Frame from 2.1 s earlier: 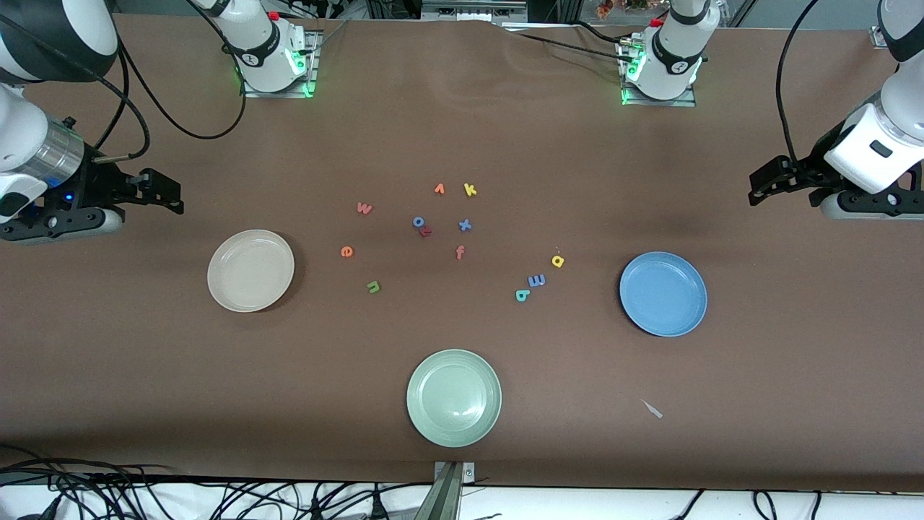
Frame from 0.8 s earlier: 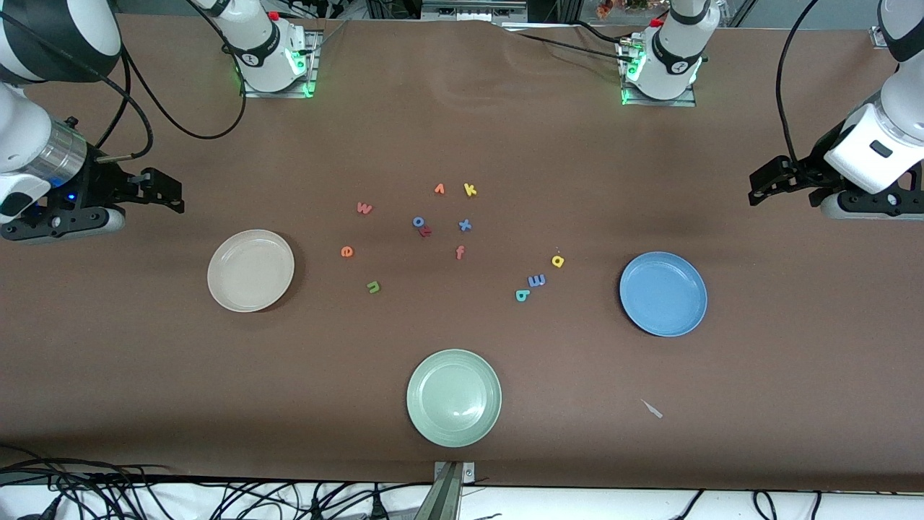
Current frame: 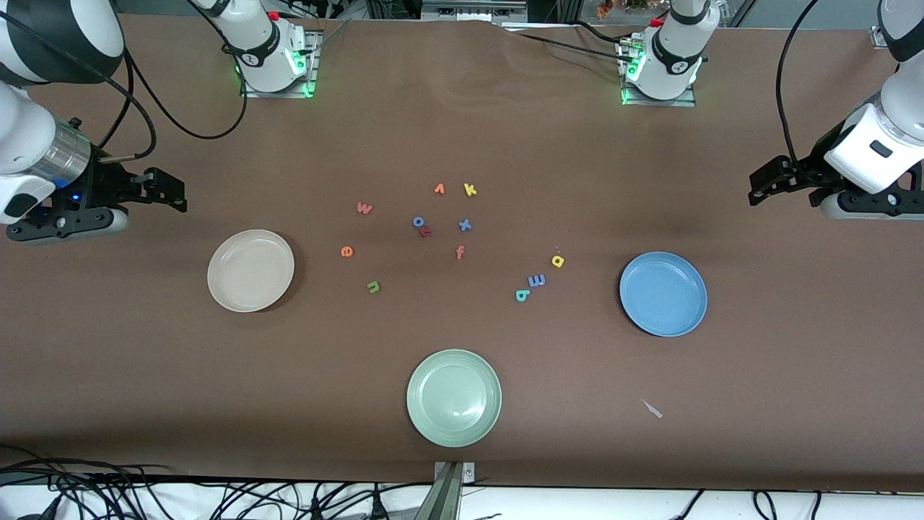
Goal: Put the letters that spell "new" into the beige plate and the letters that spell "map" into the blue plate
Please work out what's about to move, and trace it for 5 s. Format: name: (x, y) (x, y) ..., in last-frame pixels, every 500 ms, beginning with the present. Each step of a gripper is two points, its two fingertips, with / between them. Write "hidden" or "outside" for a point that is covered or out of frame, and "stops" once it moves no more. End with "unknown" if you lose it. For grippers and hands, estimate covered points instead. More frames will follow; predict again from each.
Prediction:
robot's right gripper: (130, 216)/(183, 208) (131, 217)/(184, 208) (133, 217)/(186, 208) (133, 217)/(186, 208) (133, 217)/(186, 208) (133, 217)/(186, 208) (133, 217)/(186, 208) (135, 216)/(188, 207) (167, 215)/(217, 206) (227, 221)/(274, 216) (297, 216)/(338, 218)

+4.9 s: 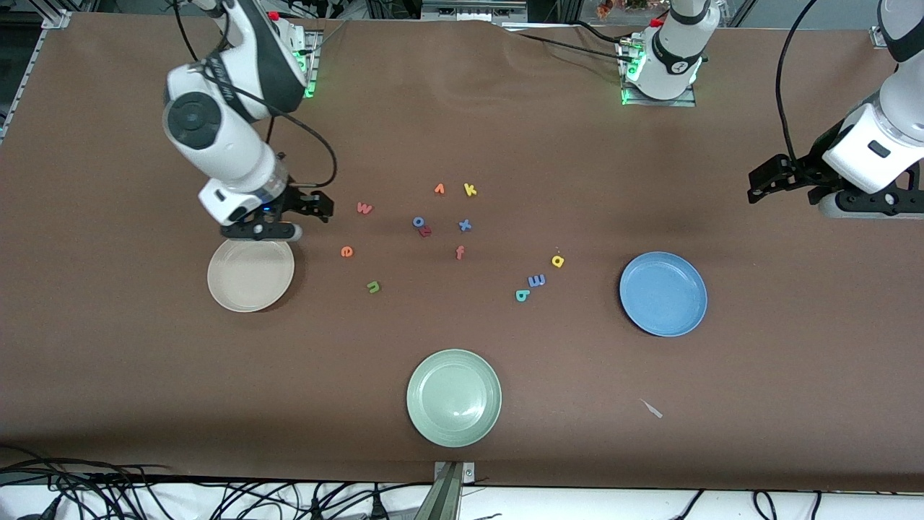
red letter w: (364, 208) hidden (364, 208) (364, 208) (364, 208) (364, 208) (364, 208) (362, 209) (351, 214) (341, 219) (296, 236)
robot's left gripper: (751, 197)/(807, 199) (679, 193)/(731, 202) (598, 235)/(642, 250) (548, 250)/(584, 274) (526, 258)/(549, 290) (527, 261)/(537, 295) (536, 274)/(541, 294) (539, 281)/(541, 292) (556, 277)/(559, 288) (621, 273)/(626, 284) (668, 288)/(674, 299)
robot's right gripper: (280, 219)/(323, 219) (330, 212)/(367, 217) (348, 206)/(382, 213) (348, 200)/(382, 206) (348, 203)/(381, 208) (348, 207)/(380, 212) (355, 208)/(380, 212) (356, 209)/(378, 212) (358, 211)/(375, 213) (343, 219)/(360, 222) (287, 236)/(306, 235)

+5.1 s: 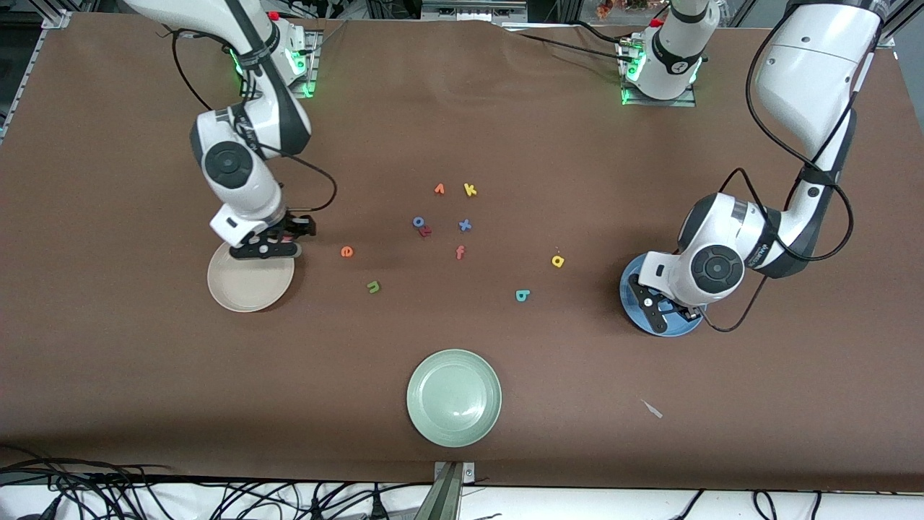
red letter w: (286, 240) hidden hidden hidden (270, 259) (270, 259) (270, 259) (270, 259) (270, 259) (270, 259) hidden
yellow letter a: (557, 261) (557, 261) hidden hidden (557, 261) (557, 261) (557, 261) (567, 263) hidden hidden (647, 305)
robot's left gripper: (666, 288)/(672, 299) (646, 268)/(666, 302) (580, 245)/(612, 271) (536, 239)/(569, 256) (536, 240)/(568, 256) (536, 244)/(565, 260) (545, 251)/(563, 261) (560, 254)/(570, 260) (597, 266)/(608, 272) (647, 286)/(657, 292) (619, 280)/(649, 300)
robot's right gripper: (276, 239)/(296, 238) (246, 250)/(272, 247) (278, 250)/(306, 247) (320, 253)/(347, 251) (329, 259)/(355, 258) (335, 256)/(361, 254) (337, 255)/(358, 254) (340, 257)/(352, 256) (287, 265)/(299, 263) (241, 267)/(255, 263) (256, 270)/(282, 262)

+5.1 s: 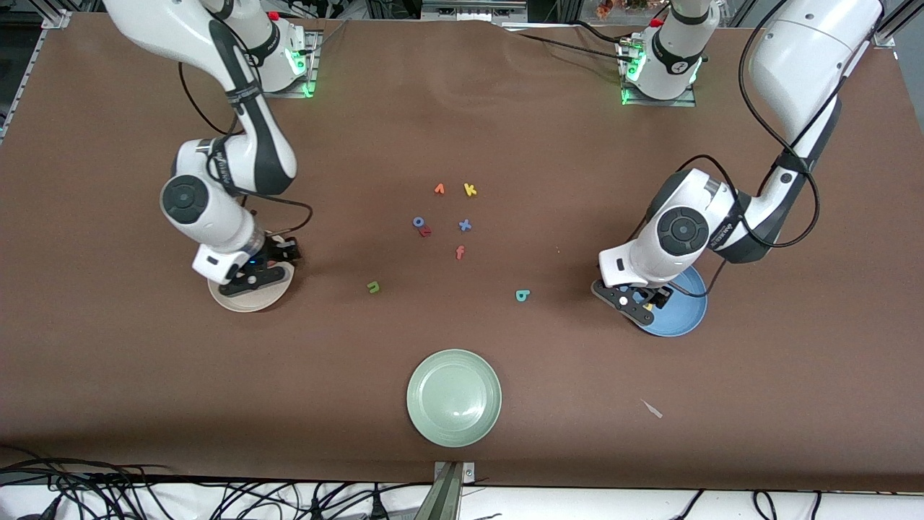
robot's left gripper: (609, 276)/(643, 298) (550, 271)/(586, 293) (519, 278)/(555, 291) (512, 277)/(549, 287) (512, 278)/(549, 288) (507, 280)/(541, 289) (510, 286)/(535, 293) (517, 292)/(528, 295) (526, 298)/(537, 302) (580, 307)/(592, 312) (650, 306)/(661, 313)
robot's right gripper: (268, 271)/(294, 263) (334, 275)/(363, 268) (365, 282)/(394, 270) (362, 289)/(390, 275) (363, 294)/(389, 281) (368, 293)/(382, 286) (359, 295)/(369, 290) (270, 294)/(280, 288) (234, 268)/(244, 262) (223, 266)/(236, 257) (209, 273)/(246, 256)

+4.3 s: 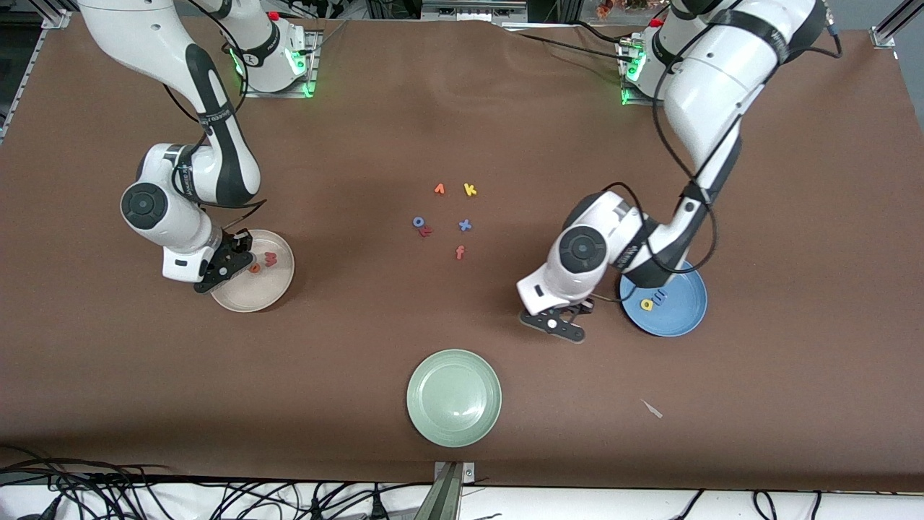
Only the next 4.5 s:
robot's left gripper: (551, 304)/(563, 308) (620, 309)/(631, 316) (661, 296)/(675, 305) (662, 283)/(702, 307) (684, 242)/(732, 266) (759, 222)/(817, 236) (740, 205)/(797, 212) (743, 190)/(799, 196) stops
robot's right gripper: (233, 265)/(243, 258) (211, 270)/(239, 255) (229, 268)/(269, 254) (210, 258)/(259, 246) (182, 242)/(234, 232) (128, 202)/(185, 193) (116, 197)/(172, 188) (109, 197)/(166, 189) stops

